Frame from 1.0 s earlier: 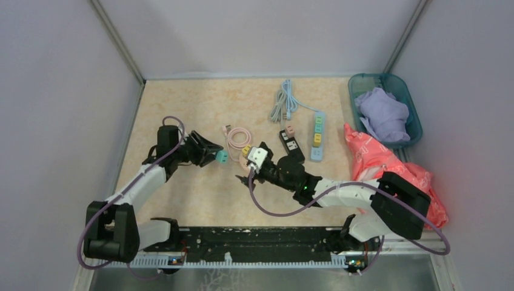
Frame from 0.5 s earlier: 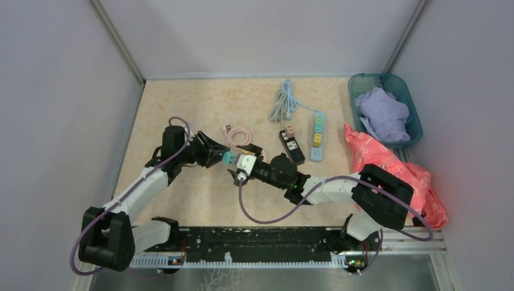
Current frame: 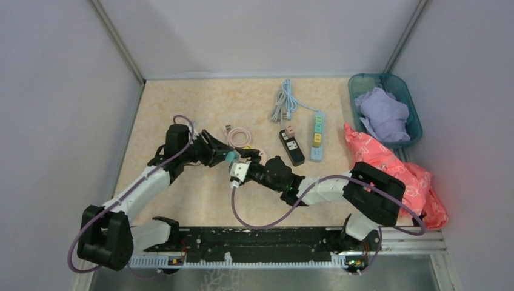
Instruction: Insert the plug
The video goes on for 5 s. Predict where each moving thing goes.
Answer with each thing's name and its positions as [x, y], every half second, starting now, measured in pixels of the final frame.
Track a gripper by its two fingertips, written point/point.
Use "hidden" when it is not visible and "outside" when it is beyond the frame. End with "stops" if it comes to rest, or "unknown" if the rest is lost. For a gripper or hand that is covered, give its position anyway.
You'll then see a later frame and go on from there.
robot's left gripper: [229, 155]/[233, 148] [230, 156]/[234, 148] [230, 157]/[236, 148] [225, 159]/[235, 148] [230, 165]/[240, 156] [237, 166]/[247, 160] [241, 166]/[248, 161] stops
robot's right gripper: [229, 165]/[234, 149] [230, 162]/[233, 152] [232, 162]/[235, 153] [243, 170]/[247, 160] [258, 162]/[263, 153] stops

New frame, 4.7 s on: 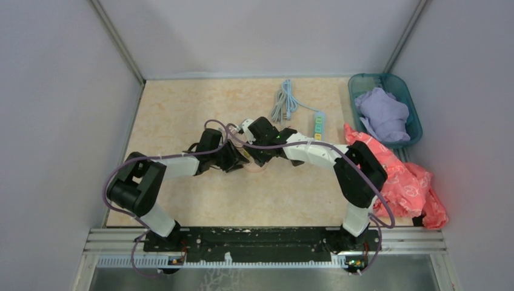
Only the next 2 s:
robot's left gripper: [243, 166]/[248, 161] [243, 166]/[248, 161] [243, 166]/[248, 161] [238, 164]/[247, 158] [210, 148]/[227, 139]
robot's right gripper: [258, 161]/[265, 155] [258, 161]/[264, 155] [258, 162]/[264, 156] [256, 163]/[266, 154] [270, 137]/[293, 127]

